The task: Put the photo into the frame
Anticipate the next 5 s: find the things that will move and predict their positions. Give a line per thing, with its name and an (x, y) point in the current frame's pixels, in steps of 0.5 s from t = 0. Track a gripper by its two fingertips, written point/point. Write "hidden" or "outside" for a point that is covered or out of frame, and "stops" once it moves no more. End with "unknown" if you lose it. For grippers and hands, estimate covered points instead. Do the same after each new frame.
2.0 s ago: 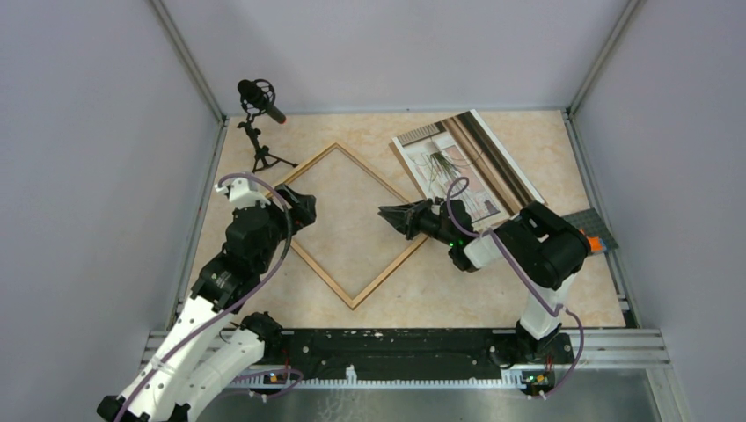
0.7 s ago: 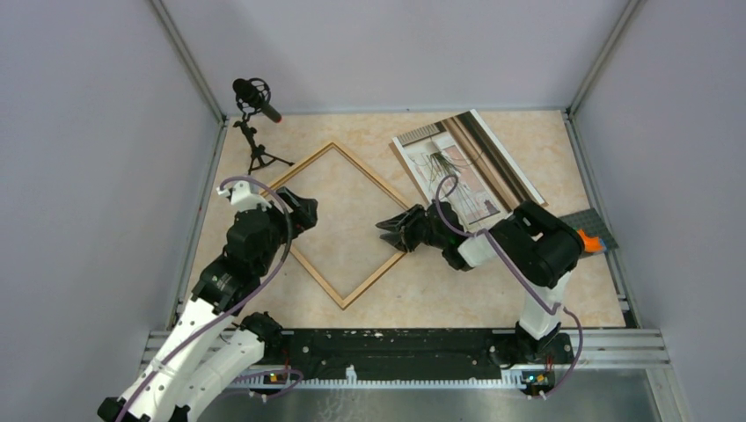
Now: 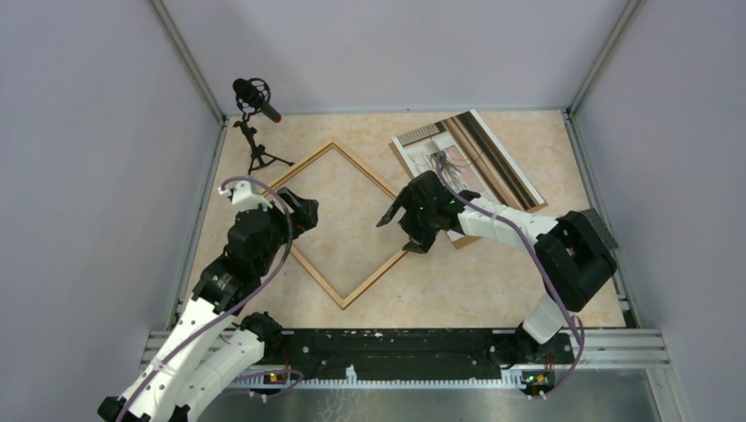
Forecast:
robot's left gripper: (287, 215)/(314, 201) (293, 216)/(321, 205) (301, 249)/(328, 234) (305, 265)/(331, 249) (307, 268)/(333, 252) (301, 230)/(330, 219) (303, 230)/(331, 221) (303, 232)/(331, 222) (303, 231)/(331, 222) (335, 231)/(360, 229) (370, 230)/(391, 230)
robot's right gripper: (379, 226)/(402, 247) (405, 234)/(434, 232) (383, 254)/(397, 255) (381, 253)/(393, 254) (378, 245)/(390, 247) (389, 226)/(413, 221) (409, 229)/(428, 227) (402, 226)/(418, 224) (401, 205)/(427, 201) (490, 201)/(519, 214) (526, 189)/(548, 209)

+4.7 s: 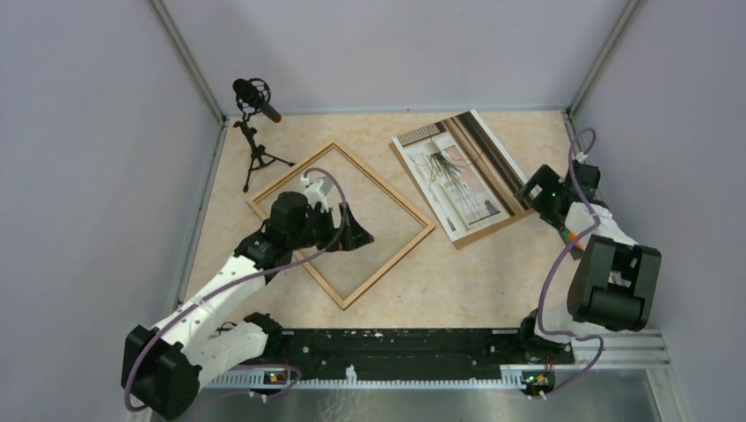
robot's left gripper: (349, 238)/(372, 237) (399, 235)/(421, 235) (446, 235)/(475, 235) (446, 238)/(475, 233) (447, 237)/(475, 231) (446, 238)/(475, 232) (444, 240)/(472, 237) (440, 242)/(468, 243) (442, 246)/(469, 246) (450, 237)/(476, 241) (462, 222)/(487, 227)
robot's right gripper: (516, 195)/(540, 214) (528, 183)/(551, 202) (525, 174)/(547, 190) (520, 174)/(537, 188) (518, 177)/(535, 190) (523, 175)/(541, 188) (529, 167)/(551, 183) (521, 193)/(539, 211) (520, 193)/(542, 208) (531, 193)/(548, 210) (531, 194)/(546, 210)

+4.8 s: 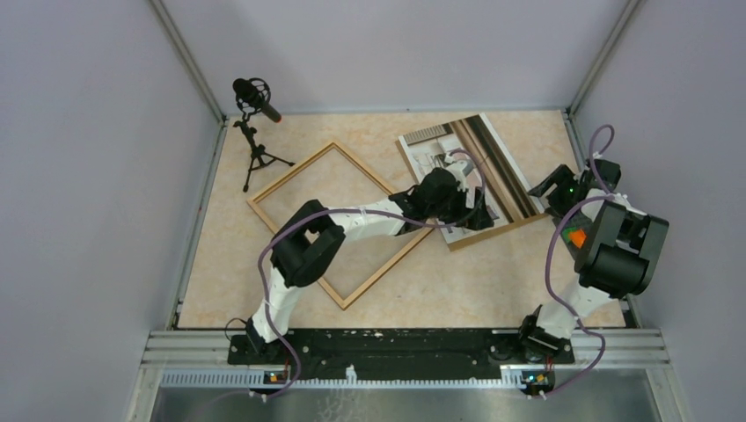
printed photo: (470, 175) (467, 175) (464, 175) (464, 175) (461, 175) (454, 175) (449, 176) (454, 176) (449, 174) (432, 167) (430, 167)
robot's left gripper: (467, 217)/(492, 222) (460, 222)/(484, 223) (460, 222)/(484, 222) (460, 223)/(484, 222) (459, 222)/(482, 221) (460, 223)/(482, 221) (459, 222)/(480, 221) (459, 223)/(480, 221) (458, 223)/(480, 221) (458, 223)/(479, 220) (451, 210)/(475, 212)
robot's right gripper: (530, 193)/(546, 209) (531, 196)/(546, 212) (519, 190)/(528, 206) (531, 189)/(541, 207) (532, 188)/(541, 205) (516, 181)/(522, 196) (517, 178)/(524, 195) (529, 173)/(539, 190) (520, 166)/(531, 181) (498, 167)/(506, 179) (497, 169)/(506, 182)

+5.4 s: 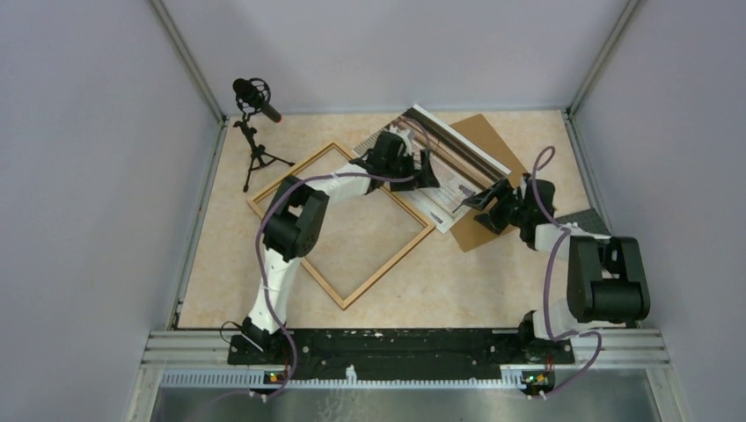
printed photo: (430, 167) (430, 167) (430, 167) (431, 165) (438, 157) (446, 129) (383, 138) (340, 231) (337, 247) stops
robot's left gripper: (415, 188)/(438, 185) (407, 185)/(428, 178) (407, 187)/(427, 178) (407, 187)/(427, 178) (406, 186)/(426, 176) (326, 110)/(356, 118) (174, 123)/(210, 123) (218, 117)/(257, 115) (263, 120)/(302, 120) (283, 135)/(320, 136) (284, 139)/(321, 140)
robot's right gripper: (465, 201)/(474, 216) (443, 220)/(451, 234) (440, 216)/(446, 230) (440, 204)/(444, 213) (455, 197)/(455, 197) (466, 105)/(466, 105) (383, 197)/(383, 197) (380, 256)/(380, 256) (407, 259)/(397, 232) (404, 245)/(435, 231) (411, 270)/(424, 281)

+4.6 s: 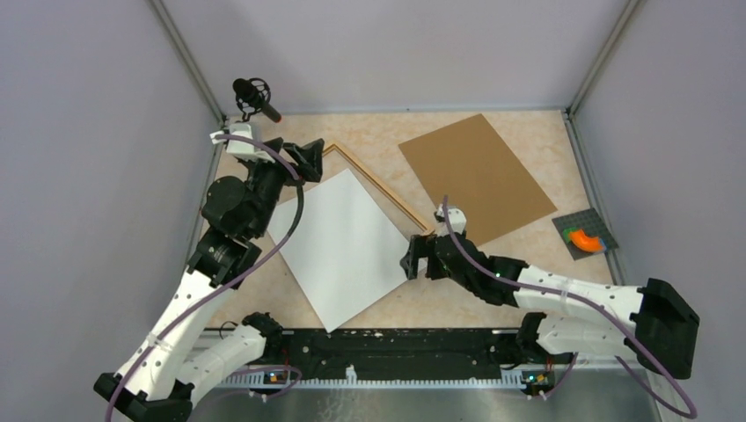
printed photo: (338, 247) (338, 247) (341, 241) (342, 231) (345, 224) (343, 223) stops
robot's left gripper: (283, 138)/(320, 138) (286, 140)/(322, 141) (287, 141)/(323, 142) (288, 141)/(324, 142) (291, 141)/(327, 143) (291, 141)/(327, 143) (291, 141)/(327, 143) (291, 142)/(327, 143) (324, 148)/(356, 152) (423, 223)/(445, 220) (451, 242)/(479, 233)
robot's right gripper: (402, 260)/(433, 256) (413, 266)/(423, 276) (420, 252)/(420, 252) (412, 219)/(412, 219) (418, 214)/(418, 214) (410, 217)/(410, 217) (403, 213)/(403, 213) (419, 201)/(450, 201) (482, 186)/(519, 189) (504, 160)/(532, 173) (499, 154)/(528, 162)

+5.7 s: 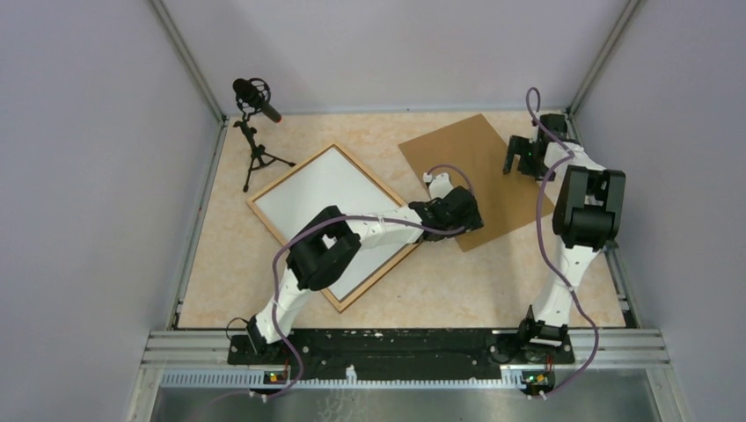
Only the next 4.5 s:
brown backing board: (476, 178) (476, 176) (471, 173) (435, 185) (419, 188) (419, 188) (421, 188) (425, 186) (431, 182) (432, 181)
robot's left gripper: (449, 230)/(478, 221) (446, 217)/(476, 215) (441, 208)/(471, 207) (401, 224)/(430, 220) (397, 199)/(421, 190) (353, 220)/(377, 208) (378, 229)/(392, 221) (385, 225)/(385, 225) (388, 202)/(388, 202) (388, 201)/(388, 201)
robot's right gripper: (506, 174)/(535, 180) (505, 174)/(533, 181) (501, 181)/(528, 191) (467, 190)/(493, 197) (452, 194)/(475, 201) (452, 196)/(475, 204) (452, 196)/(475, 204) (456, 197)/(480, 205) (474, 198)/(507, 201) (415, 254)/(431, 220)

